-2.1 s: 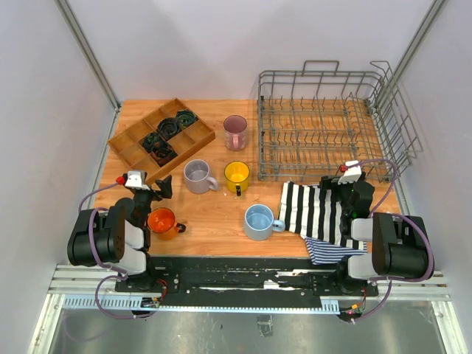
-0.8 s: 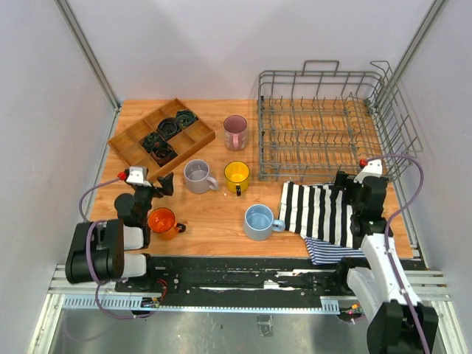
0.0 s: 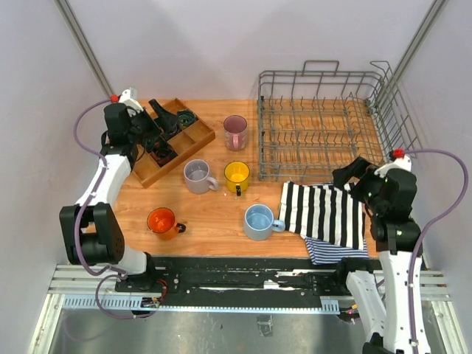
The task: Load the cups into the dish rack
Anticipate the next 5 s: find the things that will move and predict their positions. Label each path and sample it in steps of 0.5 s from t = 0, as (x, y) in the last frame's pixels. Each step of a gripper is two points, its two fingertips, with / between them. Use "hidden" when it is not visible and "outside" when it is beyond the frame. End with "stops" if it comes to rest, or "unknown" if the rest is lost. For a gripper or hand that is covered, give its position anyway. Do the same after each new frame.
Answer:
robot's left gripper: (161, 124)/(178, 117) (173, 91)/(179, 94) (173, 65)/(169, 75) (154, 14)/(165, 24) (179, 42)/(202, 35) (205, 93)/(223, 88) (214, 112)/(229, 109) (221, 120)/(234, 119) (222, 126)/(232, 126) (225, 128)/(228, 128) (223, 127)/(224, 127)
robot's right gripper: (334, 171)/(358, 182) (323, 134)/(342, 139) (325, 111)/(341, 117) (325, 103)/(339, 110) (319, 94)/(332, 106) (318, 102)/(334, 114) (315, 111)/(332, 124) (314, 114)/(331, 127) (314, 116)/(331, 129) (313, 117)/(330, 129) (310, 119)/(326, 132)

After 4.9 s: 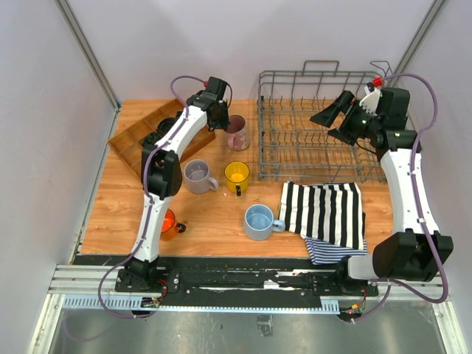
pink patterned mug: (237, 133) (231, 105) (274, 76) (289, 64) (290, 64) (292, 70) (294, 72) (294, 72) (296, 77) (304, 81) (325, 78)
robot's left gripper: (225, 128)/(226, 128) (218, 100)/(218, 100) (256, 60)/(256, 59) (279, 74)/(279, 74) (278, 64)/(278, 64) (280, 71)/(280, 71) (282, 73)/(282, 73) (283, 74)/(283, 74) (286, 79)/(286, 78) (287, 81)/(285, 73) (265, 98)/(267, 88)
robot's right gripper: (311, 119)/(327, 132) (306, 116)/(319, 127) (294, 107)/(299, 120) (291, 94)/(298, 102) (290, 95)/(296, 103) (291, 91)/(296, 98) (290, 91)/(294, 96) (290, 90)/(290, 91) (293, 96)/(294, 97) (302, 100)/(304, 101) (321, 95)/(323, 96)

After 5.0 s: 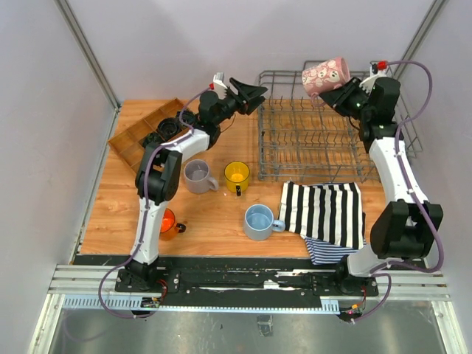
pink patterned mug: (326, 78) (340, 74) (343, 74) (342, 77) (344, 80) (347, 85) (343, 90) (342, 99) (342, 100) stops
robot's left gripper: (264, 98)/(266, 88) (230, 94)/(233, 85) (215, 98)/(217, 89) (210, 100)/(212, 91) (210, 100)/(213, 91) (210, 100)/(213, 91) (211, 101)/(213, 92) (210, 103)/(213, 95) (209, 105)/(213, 96) (209, 110)/(214, 102) (206, 113)/(214, 106)
robot's right gripper: (322, 94)/(324, 96) (337, 89)/(340, 90) (342, 85)/(345, 85) (343, 92)/(346, 93) (346, 91)/(350, 92) (347, 97)/(351, 98) (345, 103)/(349, 104) (345, 111)/(348, 112) (345, 112)/(348, 113) (343, 117)/(349, 117) (345, 114)/(357, 115)

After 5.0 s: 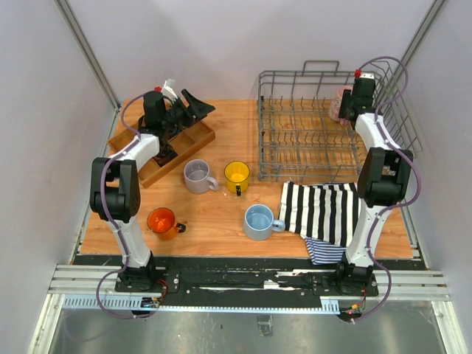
yellow mug with black handle: (237, 177) (237, 177) (237, 177) (237, 177) (237, 177) (236, 173) (236, 130) (244, 88) (264, 82) stops
robot's left gripper: (206, 115)/(214, 107) (219, 139)/(231, 135) (217, 163)/(229, 162) (216, 168)/(227, 167) (221, 170)/(231, 170) (227, 173)/(228, 173) (209, 133)/(209, 133) (237, 90)/(237, 89) (256, 83)/(257, 83) stops
robot's right gripper: (346, 113)/(358, 114) (348, 105)/(363, 108) (331, 119)/(348, 122) (329, 122)/(346, 125) (329, 122)/(346, 125) (328, 122)/(346, 126) (315, 118)/(330, 122) (292, 114)/(296, 125) (279, 97)/(278, 109) (272, 96)/(270, 104) (269, 97)/(268, 103)

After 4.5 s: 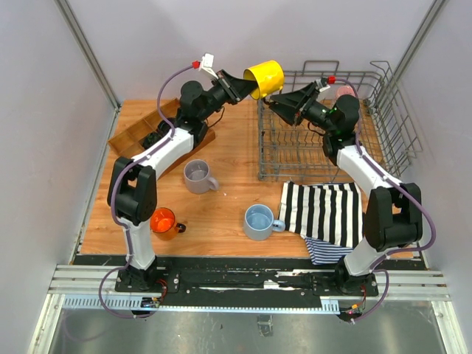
yellow mug with black handle: (264, 80) (264, 82) (264, 83) (267, 83) (272, 81) (286, 78) (301, 76) (310, 75) (318, 75) (320, 79) (325, 82)
robot's left gripper: (257, 82)/(257, 82) (258, 83)/(258, 83) (258, 84)/(258, 84) (257, 82)/(262, 80) (255, 87)/(265, 84) (241, 102)/(253, 96) (218, 103)/(232, 96) (211, 105)/(225, 99) (210, 108)/(224, 101) (208, 111)/(221, 103) (207, 111)/(221, 104)
robot's right gripper: (271, 97)/(270, 105) (269, 96)/(268, 102) (268, 97)/(268, 99) (270, 100)/(270, 102) (273, 97)/(274, 99) (288, 92)/(289, 94) (304, 88)/(306, 89) (315, 86)/(317, 87) (321, 87)/(324, 87) (323, 91)/(326, 91) (328, 92)/(331, 93)

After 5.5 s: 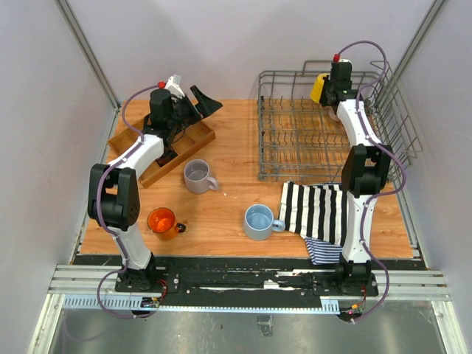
yellow mug with black handle: (322, 89) (321, 97) (319, 103) stops
robot's left gripper: (207, 112)/(221, 104) (206, 112)/(220, 104) (205, 111)/(219, 104) (205, 113)/(219, 105) (205, 115)/(219, 108) (200, 132)/(216, 124) (189, 168)/(209, 158) (177, 175)/(196, 163) (162, 204)/(173, 191) (163, 213)/(170, 201) (162, 215)/(169, 204)
robot's right gripper: (326, 100)/(328, 100) (323, 107)/(326, 108) (322, 114)/(325, 114) (322, 119)/(329, 119) (319, 123)/(330, 124) (323, 108)/(336, 110) (320, 119)/(334, 122) (311, 131)/(325, 134) (306, 136)/(320, 139) (308, 137)/(322, 140) (308, 140)/(322, 142)

